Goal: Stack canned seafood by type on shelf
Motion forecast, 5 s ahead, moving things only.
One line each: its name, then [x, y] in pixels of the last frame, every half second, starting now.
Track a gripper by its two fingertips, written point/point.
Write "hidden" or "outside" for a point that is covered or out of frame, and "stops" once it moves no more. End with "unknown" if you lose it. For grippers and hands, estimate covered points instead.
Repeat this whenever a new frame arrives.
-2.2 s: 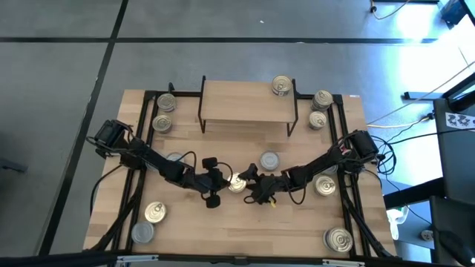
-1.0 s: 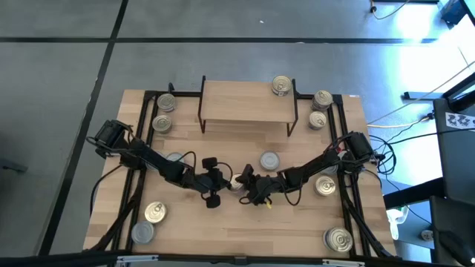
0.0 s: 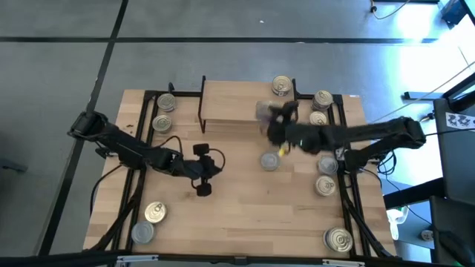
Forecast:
gold pull-tab can: [265, 111] [279, 88] [282, 82] stops
robot's left gripper: [222, 170]/[222, 170] [222, 167]/[222, 167] [222, 167]/[222, 167] [222, 167]/[222, 167] [222, 167]/[222, 167] [222, 167]/[222, 167] [222, 167]/[222, 167] [222, 167]/[222, 167] [223, 167]/[223, 167] [223, 167]/[223, 167] [225, 158]/[227, 167]
robot's right gripper: [269, 112]/[272, 103] [288, 84]/[292, 75] [285, 83]/[288, 75] [286, 83]/[290, 73] [288, 88]/[291, 76] [291, 88]/[294, 75] [294, 92]/[296, 79] [293, 90]/[296, 77] [293, 99]/[297, 85] [285, 149]/[287, 135] [276, 169]/[277, 156]

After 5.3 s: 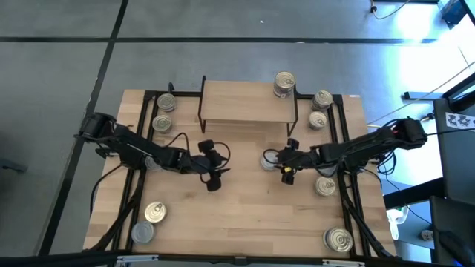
silver can: [269, 161] [266, 162] [249, 171] [248, 171] [248, 171] [249, 171] [252, 170] stops
robot's left gripper: [228, 160]/[230, 169] [229, 162]/[231, 171] [229, 166]/[231, 174] [230, 168]/[232, 177] [231, 165]/[233, 174] [231, 165]/[233, 173] [231, 165]/[233, 173] [231, 164]/[233, 173] [235, 160]/[236, 174] [250, 166]/[246, 178] [252, 167]/[246, 177]
robot's right gripper: [273, 166]/[275, 157] [264, 170]/[265, 162] [249, 178]/[249, 170] [256, 176]/[256, 168] [254, 174]/[254, 166] [255, 175]/[256, 167] [259, 174]/[260, 166] stops

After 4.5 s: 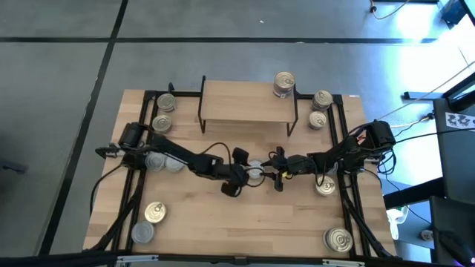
robot's left gripper: [250, 166]/[246, 178] [252, 167]/[246, 177] [254, 163]/[248, 173] [256, 162]/[251, 172] [256, 162]/[250, 172] [255, 163]/[249, 173] [255, 163]/[249, 174] [255, 164]/[249, 174] [255, 164]/[249, 174] [256, 164]/[249, 174] [255, 158]/[249, 169]
robot's right gripper: [261, 174]/[262, 166] [261, 174]/[262, 166] [262, 174]/[263, 166] [261, 174]/[262, 166] [261, 174]/[261, 166] [259, 172]/[260, 164] [267, 164]/[269, 156] stops

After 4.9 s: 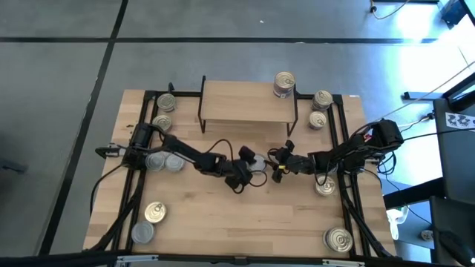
silver can: [257, 163] [257, 162] [258, 161] [246, 144] [234, 121] [225, 97] [221, 90] [219, 89] stops
robot's left gripper: [256, 160]/[250, 170] [258, 158]/[252, 167] [256, 160]/[254, 165] [252, 157]/[250, 162] [228, 114]/[230, 120] [225, 92]/[226, 97] [219, 90]/[220, 96] [214, 87]/[215, 94] [216, 89]/[218, 100] [219, 92]/[221, 104] [219, 96]/[221, 107]

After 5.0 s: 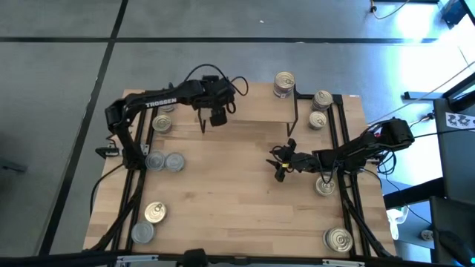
silver can: [174, 162] [174, 162] [174, 162] [174, 162] [174, 162] [174, 162] hidden [205, 168] [222, 169] [239, 173] [243, 174]
robot's left gripper: [219, 96]/[221, 107] [214, 87]/[218, 97] [216, 87]/[219, 97] [207, 119]/[210, 129] [182, 146]/[185, 154] [169, 153]/[172, 159] [177, 162]/[178, 164] [201, 167]/[201, 168] [222, 171]/[222, 172] [239, 174]/[239, 175] [242, 170]/[242, 175]

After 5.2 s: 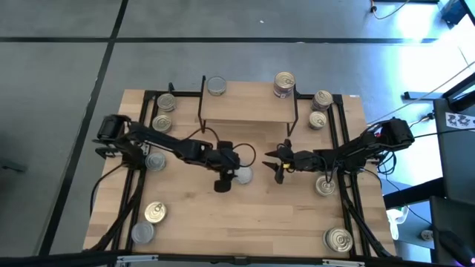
robot's left gripper: [237, 167]/[237, 176] [223, 169]/[223, 181] [230, 167]/[230, 179] [239, 167]/[239, 176] [237, 170]/[237, 173] [232, 174]/[232, 175] [231, 174]/[231, 175] [230, 174]/[230, 175] stops
robot's right gripper: [262, 162]/[264, 154] [257, 176]/[260, 159] [256, 176]/[259, 161] [256, 175]/[259, 160] [256, 175]/[259, 160] [255, 174]/[260, 161] [254, 176]/[261, 170] [247, 178]/[256, 174] [242, 178]/[253, 176] [237, 180]/[248, 178] [232, 181]/[243, 179]

